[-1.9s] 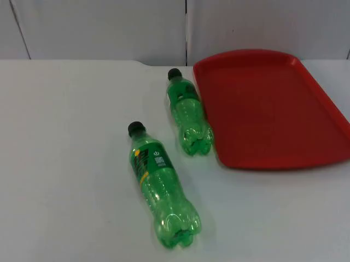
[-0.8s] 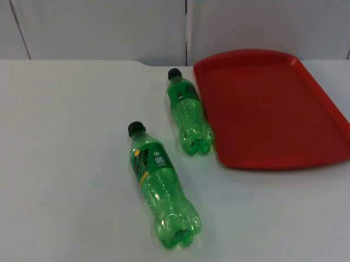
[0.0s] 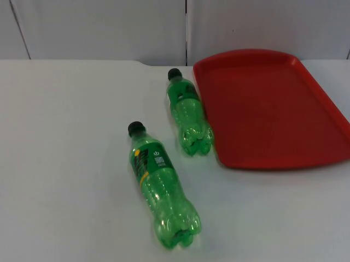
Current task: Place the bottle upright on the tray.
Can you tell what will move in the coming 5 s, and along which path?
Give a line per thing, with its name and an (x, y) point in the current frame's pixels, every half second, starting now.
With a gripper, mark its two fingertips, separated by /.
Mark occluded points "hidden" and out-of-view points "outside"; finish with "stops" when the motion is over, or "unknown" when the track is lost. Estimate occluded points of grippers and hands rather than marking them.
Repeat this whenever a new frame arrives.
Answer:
green plastic soda bottle: (163, 188) (163, 188) (163, 188) (163, 188) (163, 188) (163, 188) (163, 188) (163, 188) (163, 188) (162, 188) (156, 189)
left gripper: outside outside outside (20, 128)/(106, 109) (61, 146)/(142, 124) (94, 158)/(173, 142) (115, 175)/(189, 159) (123, 175)/(191, 157) (127, 174)/(190, 161) (123, 180)/(181, 168) (133, 178)/(171, 171)

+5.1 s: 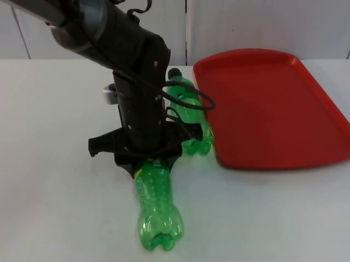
green plastic soda bottle: (155, 189) (155, 178) (162, 43) (179, 3) (207, 1) (246, 7) (230, 10) (227, 8) (255, 10) (253, 17) (250, 25)
left gripper: (135, 178)/(170, 171) (135, 167)/(171, 162) (142, 26)/(181, 22) outside outside outside outside outside outside outside (240, 3)/(270, 5)

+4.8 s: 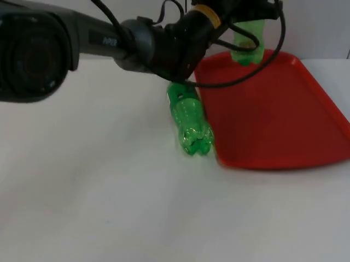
green plastic soda bottle: (252, 19) (249, 36) (246, 49) (246, 53) stops
left gripper: (241, 0)/(271, 2) (238, 7)/(269, 11) (236, 20)/(266, 25) (233, 25)/(270, 30) (230, 25)/(275, 33) (226, 23)/(280, 36) (225, 22)/(273, 37) (223, 21)/(266, 38) (216, 22)/(258, 40) (196, 6)/(242, 25) (178, 0)/(220, 0)

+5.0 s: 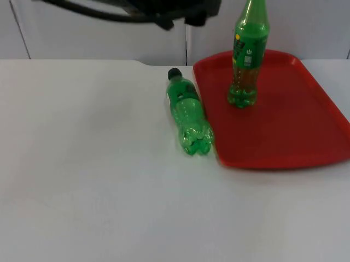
left gripper: (178, 0)/(220, 0) outside outside (5, 57)/(119, 44) (3, 60)/(69, 44) (0, 63)/(3, 44) outside outside outside outside outside

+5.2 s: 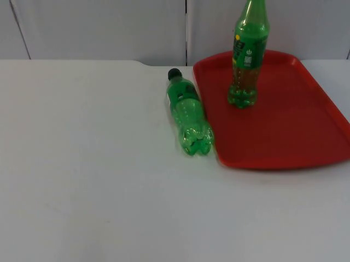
right gripper: outside outside outside outside outside outside outside (247, 114)/(314, 100) (199, 100)/(260, 85) (178, 102)/(235, 93) (168, 100)/(222, 97)

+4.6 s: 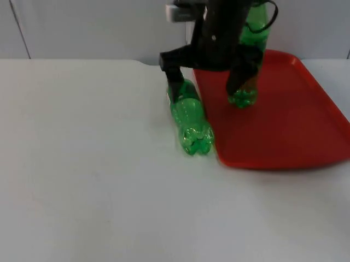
green plastic soda bottle: (188, 114) (188, 114) (188, 114) (188, 114) (188, 114) (186, 84) (189, 9) hidden hidden hidden (339, 16)
right gripper: (174, 102)/(230, 94) (166, 100)/(220, 98) (160, 99)/(214, 99) (158, 99)/(211, 100) (156, 100)/(208, 100) (165, 100)/(197, 100) outside outside outside outside outside

